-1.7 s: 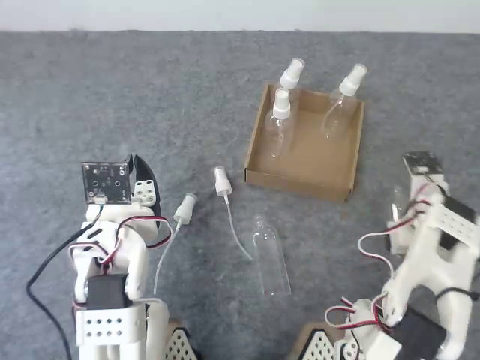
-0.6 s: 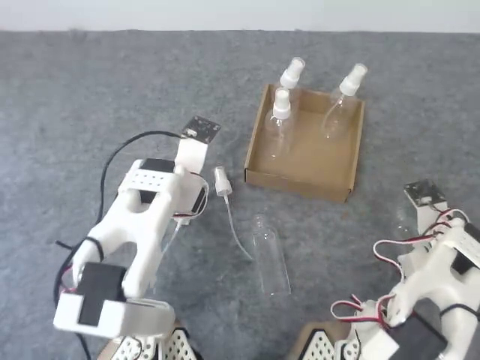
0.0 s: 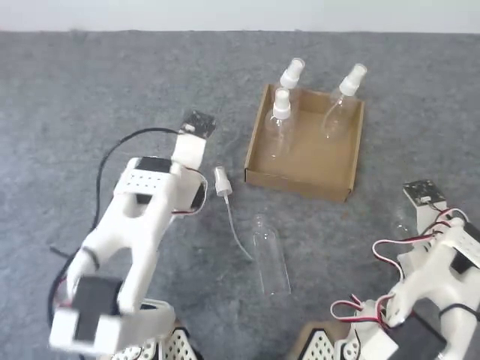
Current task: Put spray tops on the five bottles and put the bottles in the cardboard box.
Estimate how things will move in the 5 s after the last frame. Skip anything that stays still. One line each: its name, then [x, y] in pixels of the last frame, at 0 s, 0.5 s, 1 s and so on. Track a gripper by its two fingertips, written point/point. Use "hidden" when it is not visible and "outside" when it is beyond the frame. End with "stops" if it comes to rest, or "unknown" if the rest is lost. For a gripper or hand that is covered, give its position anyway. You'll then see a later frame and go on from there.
white spray top with tube: hidden [172, 218] [172, 219] [172, 219] [166, 199] [156, 167] [150, 148] [148, 139] [145, 129] [167, 145] [188, 161]
clear plastic bottle: [413, 249] [413, 249] [413, 249] hidden hidden [271, 201] [260, 208] [242, 220] [223, 232] [227, 227] [231, 222]
left gripper: [180, 200]/[192, 203] [178, 191]/[190, 194] [178, 188]/[190, 191] [179, 188]/[191, 191] [170, 166]/[185, 169] [156, 129]/[176, 131] [142, 108]/[165, 108] [128, 98]/[153, 95] [115, 88]/[140, 81] [137, 100]/[163, 96] [159, 112]/[186, 110]
right gripper: [401, 263]/[433, 249] [399, 240]/[435, 226] [389, 238]/[430, 225] [384, 246]/[425, 235] [344, 235]/[382, 223] [277, 214]/[312, 199] [235, 210]/[266, 190] [210, 217]/[238, 192] [185, 223]/[209, 193] [189, 216]/[215, 187] [193, 208]/[221, 182]

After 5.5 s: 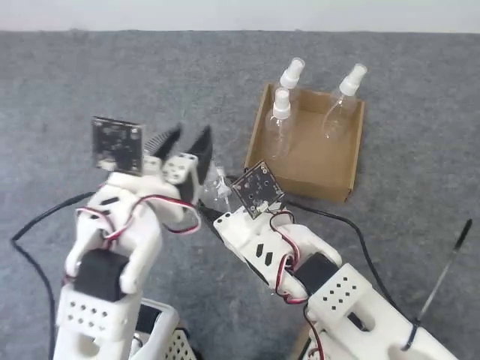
white spray top with tube: [209, 177] [213, 178] [213, 179] [215, 180] [213, 179] [212, 178] [219, 171] [239, 155] [242, 151] [234, 154] [227, 157]
clear plastic bottle: [235, 217] [235, 217] [235, 217] [235, 217] [236, 216] [236, 216] [242, 210] [257, 193] [258, 188] [249, 189] [241, 191]
left gripper: [181, 124]/[209, 125] [179, 121]/[197, 124] [185, 143]/[203, 148] [171, 126]/[195, 133] [180, 131]/[207, 140] [189, 137]/[218, 146] [187, 142]/[218, 150] [167, 145]/[199, 153] [169, 154]/[201, 162] [186, 165]/[216, 175] [203, 175]/[232, 189]
right gripper: [197, 200]/[227, 176] [197, 199]/[227, 176] [199, 200]/[227, 177] [198, 198]/[227, 176] [199, 199]/[228, 176] [200, 200]/[228, 176] [207, 193]/[237, 170] [223, 173]/[257, 157] [223, 166]/[259, 152] [212, 166]/[249, 151] [201, 167]/[239, 150]

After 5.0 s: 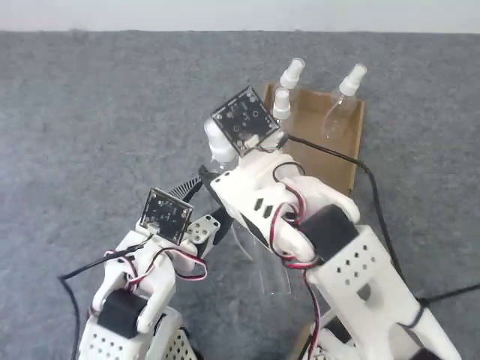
white spray top with tube: [227, 157] [315, 129] [337, 115] [336, 114] [341, 118] [344, 116] [344, 117] [345, 118] [345, 119] hidden hidden
clear plastic bottle: [241, 191] [318, 159] [336, 139] [334, 136] [338, 139] [339, 140] hidden hidden hidden hidden hidden
left gripper: [203, 175]/[232, 189] [203, 174]/[232, 188] [163, 157]/[167, 157] [162, 156]/[167, 157] [167, 157]/[172, 158] stops
right gripper: [201, 167]/[239, 150] [290, 132]/[331, 125] [315, 119]/[350, 116] [313, 120]/[348, 119] [319, 122]/[354, 122] [319, 127]/[355, 127] [320, 128]/[356, 128] [321, 129]/[357, 128] [321, 129]/[358, 129] [319, 132]/[360, 131] [318, 134]/[361, 132]

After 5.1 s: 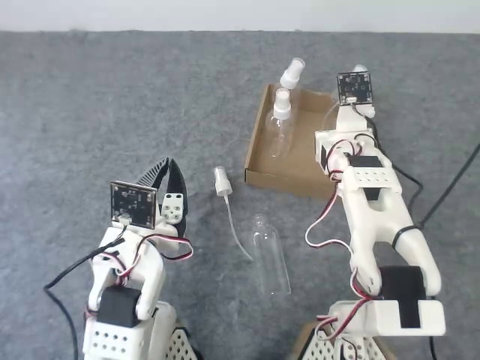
white spray top with tube: [228, 204] [228, 204] [228, 204] [228, 204] [228, 204] [228, 204] [228, 204] [228, 204] [228, 204] [228, 204] [212, 207]
clear plastic bottle: [271, 257] [271, 257] [271, 257] [271, 257] [271, 257] [290, 244] [337, 211] hidden [427, 226] [424, 230] [422, 232]
left gripper: [167, 157]/[172, 158] [167, 157]/[172, 158] [167, 157]/[172, 158] [167, 157]/[172, 158] [167, 157]/[172, 158] [167, 157]/[172, 158] [167, 157]/[172, 158] [168, 159]/[174, 160] [185, 156]/[206, 160] [197, 169]/[225, 175] [202, 180]/[219, 185]
right gripper: [318, 135]/[361, 133] [331, 118]/[374, 116] [306, 161]/[347, 153] [271, 219]/[309, 204] [252, 262]/[285, 247] [274, 249]/[303, 236] [323, 218]/[354, 204] [391, 213]/[423, 205] [408, 225]/[440, 218] [406, 232]/[438, 225] [404, 233]/[437, 226]

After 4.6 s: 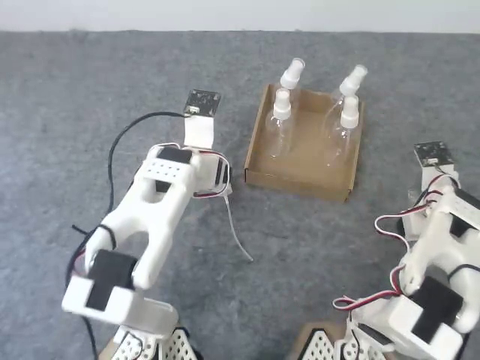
white spray top with tube: [228, 204] [208, 208] [197, 208] [197, 209] [196, 193] [190, 199] [187, 212] [188, 216] stops
clear plastic bottle: [423, 231] [422, 232] [422, 232] [424, 233] hidden [427, 240] hidden hidden hidden [429, 243] [430, 242]
left gripper: [199, 173]/[227, 178] [203, 182]/[217, 186] [201, 184]/[214, 190] [202, 185]/[215, 191] [199, 170]/[212, 175] [191, 171]/[205, 176] [187, 183]/[201, 187] [187, 188]/[200, 192] stops
right gripper: [405, 233]/[437, 226] [404, 233]/[437, 226] [404, 233]/[437, 226] [404, 235]/[437, 227] [402, 240]/[439, 229] [400, 231]/[441, 218] [399, 226]/[441, 214] [398, 229]/[442, 221] [400, 229]/[442, 221] [403, 226]/[440, 216] [402, 227]/[436, 216]

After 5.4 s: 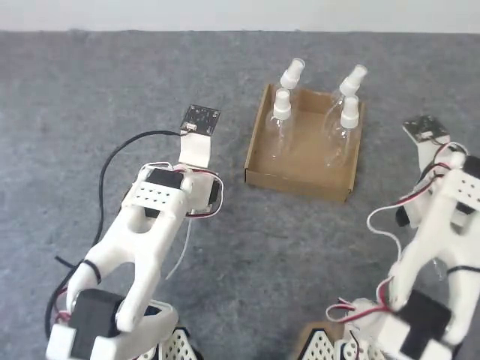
white spray top with tube: [190, 218] [187, 202] [162, 171] [137, 146] [146, 134] [169, 135] [162, 143] [155, 151] [149, 174] [144, 191] [116, 196]
clear plastic bottle: [431, 241] hidden hidden hidden hidden hidden hidden hidden hidden [209, 227] [201, 224]
left gripper: [187, 190]/[201, 193] [185, 169]/[200, 172] [149, 129]/[170, 129] [106, 103]/[134, 95] [108, 95]/[135, 82] [139, 99]/[163, 86] [133, 109]/[155, 98] [126, 119]/[147, 110] [122, 140]/[142, 132] [118, 157]/[137, 150] [87, 164]/[106, 156]
right gripper: [401, 224]/[433, 213] [365, 215]/[396, 201] [283, 215]/[311, 195] [205, 222]/[228, 195] [191, 224]/[214, 197] [190, 223]/[212, 197] [197, 216]/[220, 191] [204, 208]/[227, 185] [201, 216]/[225, 183] [201, 227]/[227, 185] [192, 232]/[213, 192]

